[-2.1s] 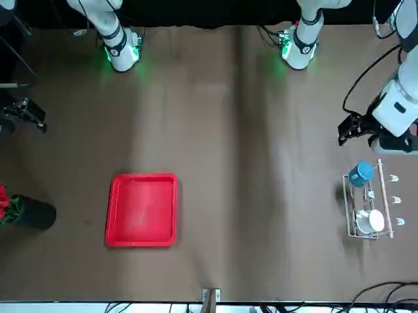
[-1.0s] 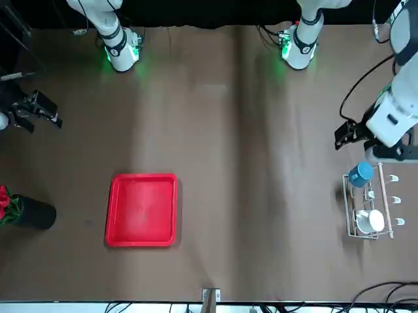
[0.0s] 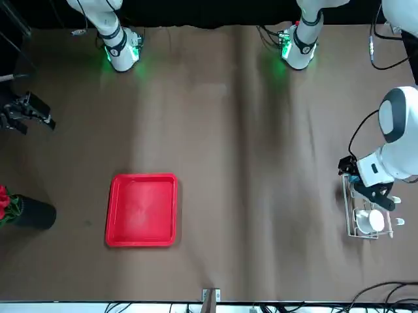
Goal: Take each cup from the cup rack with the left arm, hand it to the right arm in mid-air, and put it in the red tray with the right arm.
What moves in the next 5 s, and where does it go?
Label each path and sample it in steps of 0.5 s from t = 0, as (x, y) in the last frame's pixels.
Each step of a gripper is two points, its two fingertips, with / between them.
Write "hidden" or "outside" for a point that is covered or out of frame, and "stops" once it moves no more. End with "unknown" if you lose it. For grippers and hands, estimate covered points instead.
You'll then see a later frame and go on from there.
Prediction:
blue cup: (361, 174) (361, 174) (361, 174) (361, 174) (360, 174) (360, 174) (360, 175) (366, 173) (361, 164) (322, 150) (264, 135)
left gripper: (54, 128)/(25, 133) (58, 127)/(30, 133) (59, 127)/(30, 133) (60, 127)/(31, 133) (61, 126)/(33, 133) (62, 126)/(34, 133) (62, 126)/(34, 133) (61, 126)/(33, 133) (59, 127)/(31, 133) (59, 127)/(31, 134) (62, 127)/(35, 134)
right gripper: (340, 164)/(340, 175) (348, 165)/(350, 179) (353, 164)/(356, 181) (352, 163)/(358, 181) (350, 164)/(358, 181) (350, 165)/(358, 181) (352, 167)/(359, 181) (358, 165)/(366, 178) (353, 155)/(363, 169) (316, 140)/(326, 155) (259, 124)/(269, 139)

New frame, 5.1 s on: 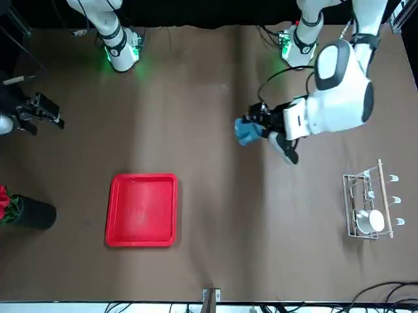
blue cup: (248, 130) (217, 119) (197, 138) (192, 145) (192, 145) (192, 145) (191, 145) (190, 145) (164, 164) (132, 187) (120, 198)
left gripper: (63, 127)/(36, 134) (88, 126)/(68, 136) (120, 125)/(112, 138) (145, 126)/(144, 136) (161, 140)/(159, 148) (179, 140)/(177, 147) (182, 141)/(180, 146) (184, 141)/(182, 145) (161, 161)/(159, 164) (130, 186)/(128, 188) (120, 197)/(118, 199)
right gripper: (244, 120)/(253, 135) (212, 110)/(219, 125) (191, 128)/(200, 144) (186, 134)/(196, 149) (186, 134)/(196, 149) (186, 134)/(196, 149) (186, 133)/(197, 150) (187, 133)/(198, 152) (214, 148)/(227, 164) (249, 166)/(264, 180) (285, 177)/(298, 191)

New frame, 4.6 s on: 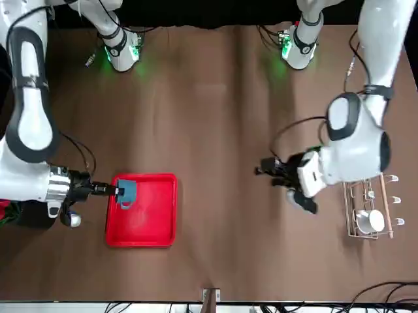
blue cup: (126, 192) (119, 200) (111, 208) (111, 211) (117, 210) (120, 209) (122, 209) stops
left gripper: (124, 191)/(122, 192) (118, 199)/(116, 200) (113, 206)/(111, 208) (114, 209)/(112, 211) (120, 208)/(118, 210) (123, 206)/(121, 209) (122, 206)/(120, 208) (122, 205)/(120, 208) (96, 195)/(94, 199) (64, 183)/(62, 189) (49, 162)/(47, 167)
right gripper: (255, 170)/(272, 183) (292, 178)/(305, 194) (329, 187)/(338, 205) (351, 194)/(358, 213) (356, 198)/(362, 217) (358, 201)/(364, 221) (359, 202)/(365, 222) (361, 204)/(366, 224) (359, 207)/(365, 225) (356, 210)/(365, 227) (358, 211)/(366, 227)

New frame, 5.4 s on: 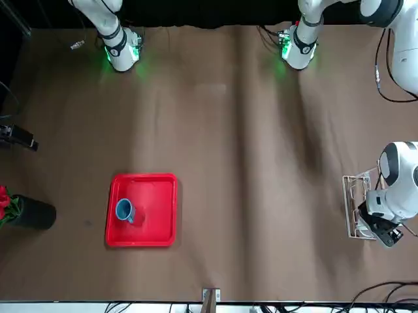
white cup: (370, 223) (372, 225) (375, 233) (363, 229) (320, 201) (275, 170) (241, 151) (215, 157) (194, 163) (186, 154) (183, 150)
left gripper: (38, 145)/(35, 150) (43, 145)/(41, 151) (44, 145)/(42, 151) (44, 145)/(42, 151) (49, 144)/(47, 150) (67, 142)/(56, 149) (94, 132)/(85, 141) (123, 132)/(120, 140) (146, 143)/(146, 148) (155, 159)/(154, 162) (166, 154)/(165, 158)
right gripper: (359, 211)/(366, 227) (361, 214)/(369, 229) (363, 219)/(372, 236) (350, 217)/(360, 234) (311, 195)/(321, 207) (267, 169)/(275, 174) (234, 152)/(240, 153) (210, 162)/(215, 159) (190, 171)/(194, 166) (181, 163)/(185, 158) (178, 159)/(182, 154)

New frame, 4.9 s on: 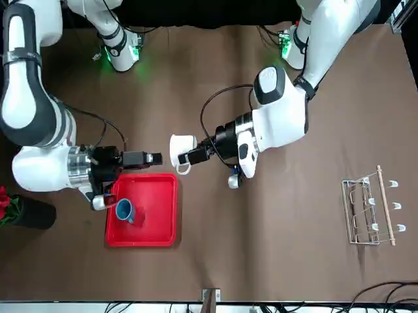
white cup: (184, 151) (182, 149) (181, 150) (181, 150) (174, 157) (154, 178) (143, 200) (148, 207) (151, 209) stops
left gripper: (162, 157)/(161, 161) (174, 148)/(172, 153) (176, 147)/(175, 150) (176, 147)/(175, 149) (170, 153)/(169, 155) (155, 174)/(153, 176) (147, 195)/(145, 197) (153, 201)/(151, 203) (156, 203)/(154, 205) (149, 201)/(146, 203) (130, 194)/(126, 197)
right gripper: (178, 160)/(183, 155) (177, 157)/(181, 153) (177, 159)/(182, 154) (180, 166)/(186, 162) (201, 183)/(206, 181) (245, 189)/(248, 190) (287, 178)/(288, 183) (324, 166)/(324, 175) (347, 155)/(348, 165) (352, 148)/(354, 158) (351, 143)/(352, 153)

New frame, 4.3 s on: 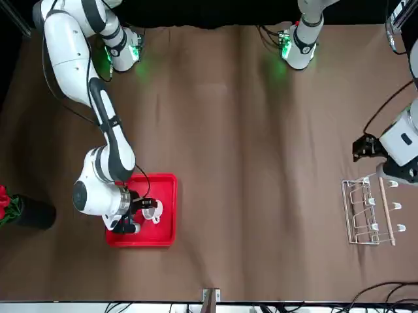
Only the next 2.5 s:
left gripper: (157, 203)/(155, 205) (139, 197)/(135, 199) (120, 191)/(115, 193) (101, 181)/(94, 183) (83, 154)/(66, 156) (64, 127)/(38, 129)
right gripper: (353, 151)/(355, 161) (351, 145)/(353, 155) (350, 140)/(350, 150) (348, 136)/(349, 145) stops

